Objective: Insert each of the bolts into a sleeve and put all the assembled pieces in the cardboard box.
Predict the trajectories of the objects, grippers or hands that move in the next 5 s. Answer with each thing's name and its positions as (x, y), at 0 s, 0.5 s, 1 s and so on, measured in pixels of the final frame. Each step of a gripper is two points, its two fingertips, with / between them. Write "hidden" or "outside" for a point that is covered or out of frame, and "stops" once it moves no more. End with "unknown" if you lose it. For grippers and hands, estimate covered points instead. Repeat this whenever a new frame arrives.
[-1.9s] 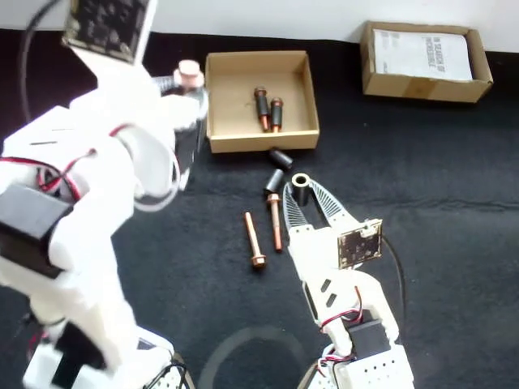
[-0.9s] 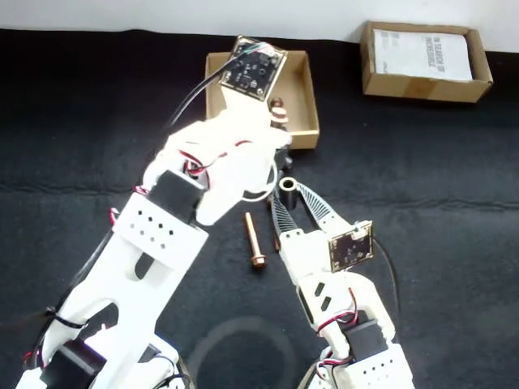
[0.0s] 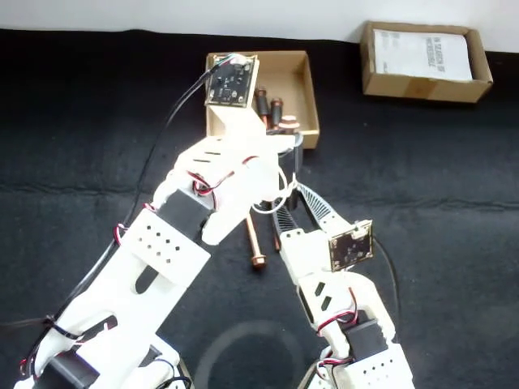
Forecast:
copper bolt: (287, 143) (284, 180) (292, 211) (300, 217) (304, 216) (319, 211) (317, 170) (301, 110) (283, 70) (280, 83) (276, 95)
black sleeve: (289, 194) (289, 194) hidden (299, 220) (305, 220) (321, 215) (319, 172) hidden hidden hidden hidden
assembled bolt and sleeve: (262, 109) (262, 109) (262, 109) (262, 109) (262, 109) (262, 109) (262, 109) (262, 109) (262, 109) (253, 110) (243, 112)
left gripper: (285, 131)/(298, 135) (284, 170)/(297, 175) (289, 200)/(303, 207) (254, 182)/(297, 195) (201, 148)/(251, 151) (128, 143)/(135, 144) (111, 173)/(118, 173) (100, 203)/(106, 202) (106, 221)/(113, 220) (107, 225)/(114, 224) (109, 229)/(116, 228)
right gripper: (276, 189)/(299, 184) (277, 188)/(296, 184) (274, 187)/(282, 186) (280, 186)/(288, 183) (284, 184)/(292, 182) (302, 178)/(310, 177) (298, 144)/(307, 143) (283, 96)/(292, 95) (266, 59)/(274, 58) (265, 53)/(273, 51) (263, 47)/(272, 44)

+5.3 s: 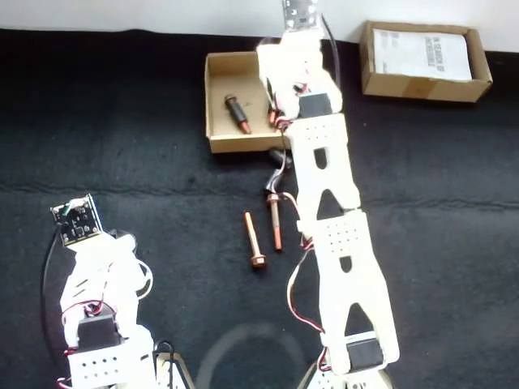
assembled bolt and sleeve: (238, 113) (231, 115) (224, 118) stops
right gripper: (263, 43)/(272, 40) (268, 64)/(282, 63) (273, 85)/(292, 87) (267, 110)/(291, 111) (259, 129)/(283, 128) (267, 145)/(290, 141) (274, 166)/(297, 155) (271, 171)/(294, 156) (272, 169)/(292, 156) (276, 159)/(291, 148) (284, 123)/(299, 113)

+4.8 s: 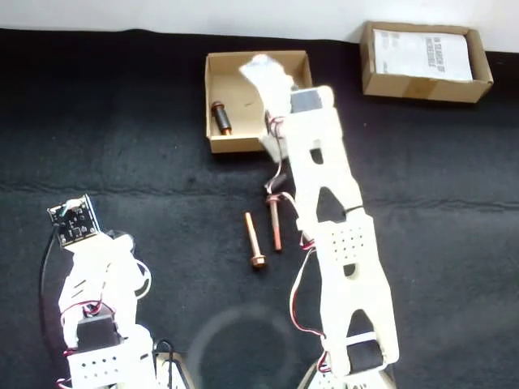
black sleeve: hidden hidden (323, 45) (369, 79) (369, 146) (368, 213) (357, 205) (362, 207) (384, 217) (439, 236) (448, 241)
left gripper: (108, 232)/(115, 231) (108, 232)/(115, 231) (108, 232)/(115, 231) (109, 236)/(116, 235) (99, 239)/(107, 238) (89, 241)/(97, 241) (116, 214)/(125, 214) (167, 186)/(178, 187) (229, 199)/(248, 202) (250, 208)/(280, 206) (254, 211)/(289, 207)
right gripper: (277, 146)/(292, 135) (294, 88)/(311, 79) (312, 46)/(334, 36) (347, 77)/(384, 71) (349, 141)/(383, 139) (351, 205)/(382, 206) (342, 198)/(369, 199) (349, 199)/(372, 203) (371, 207)/(395, 214) (427, 224)/(448, 237) (437, 229)/(458, 243)

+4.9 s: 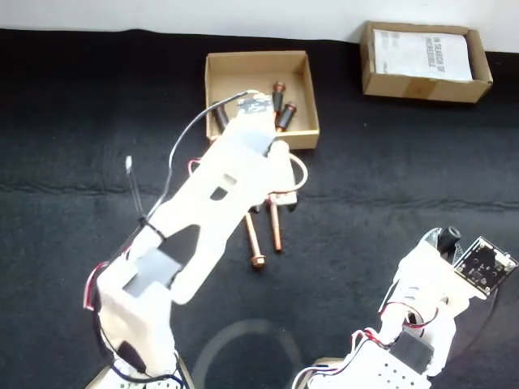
black sleeve: (448, 241) (448, 241) (448, 241) (448, 241) (448, 241) (448, 241) (451, 225) (390, 198) (336, 193) (307, 196) (307, 196)
copper bolt: (275, 221) (273, 222) (271, 222) (270, 223) (270, 223) (267, 224) (264, 208) (268, 161) (256, 148) (252, 143) (273, 135)
left gripper: (255, 211)/(291, 208) (251, 211)/(284, 204) (246, 211)/(277, 200) (253, 216)/(286, 212) (257, 220)/(288, 222) (256, 222)/(275, 224) (259, 206)/(271, 208) (262, 154)/(274, 156) (250, 140)/(263, 143) (247, 135)/(259, 140) (268, 126)/(281, 132)
right gripper: (437, 229)/(458, 243) (437, 229)/(458, 243) (437, 229)/(458, 243) (437, 229)/(458, 243) (437, 229)/(458, 243) (437, 229)/(458, 243) (441, 212)/(462, 225) (377, 189)/(401, 194) (323, 187)/(346, 187) (294, 190)/(317, 189) (295, 190)/(318, 189)

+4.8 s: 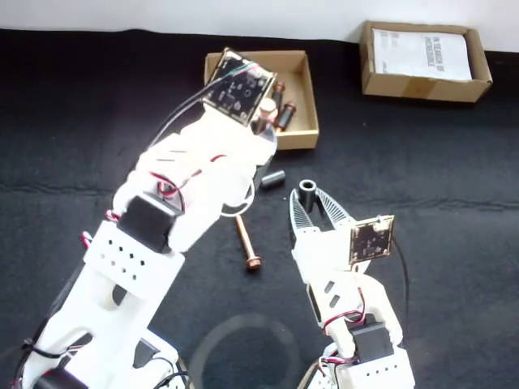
black sleeve: (307, 196) hidden hidden (316, 197) hidden (307, 199) (307, 199) (309, 197) (314, 194) (308, 144) (289, 73)
copper bolt: (267, 129) (286, 148) (306, 166) (313, 172) (311, 170) (305, 175) (306, 192) (309, 197) (314, 194) (308, 143) (289, 74)
left gripper: (261, 121)/(273, 126) (283, 137)/(296, 143) (305, 154)/(318, 160) (313, 161)/(327, 167) (309, 161)/(324, 167) (298, 163)/(317, 171) (290, 178)/(319, 193) (234, 183)/(257, 194) (147, 182)/(153, 182) (122, 209)/(128, 209) (123, 223)/(130, 224)
right gripper: (294, 190)/(317, 189) (297, 190)/(319, 189) (299, 190)/(321, 189) (304, 189)/(327, 189) (299, 191)/(322, 189) (294, 191)/(317, 189) (294, 191)/(318, 189) (296, 190)/(321, 188) (300, 188)/(325, 186) (293, 138)/(319, 135) (273, 71)/(302, 70)

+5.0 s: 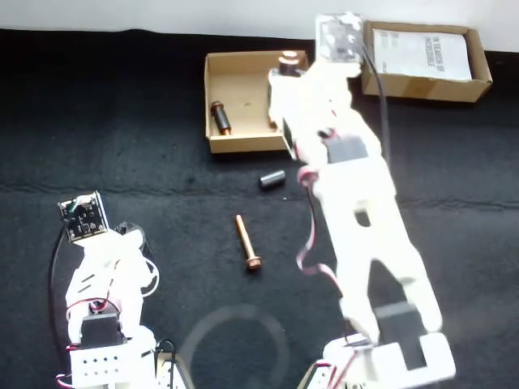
black sleeve: (289, 73) hidden hidden hidden hidden (242, 113) stops
copper bolt: (289, 74) hidden hidden hidden (242, 117) stops
left gripper: (123, 223)/(130, 224) (124, 223)/(138, 221) (124, 222)/(145, 219) stops
right gripper: (273, 71)/(302, 70) (259, 82)/(283, 82) (244, 92)/(264, 94) (238, 93)/(259, 95) (246, 97)/(272, 99) (258, 110)/(285, 113) (261, 158)/(288, 162) (258, 168)/(284, 176) (256, 174)/(281, 185) (263, 174)/(281, 186) (265, 174)/(278, 188)

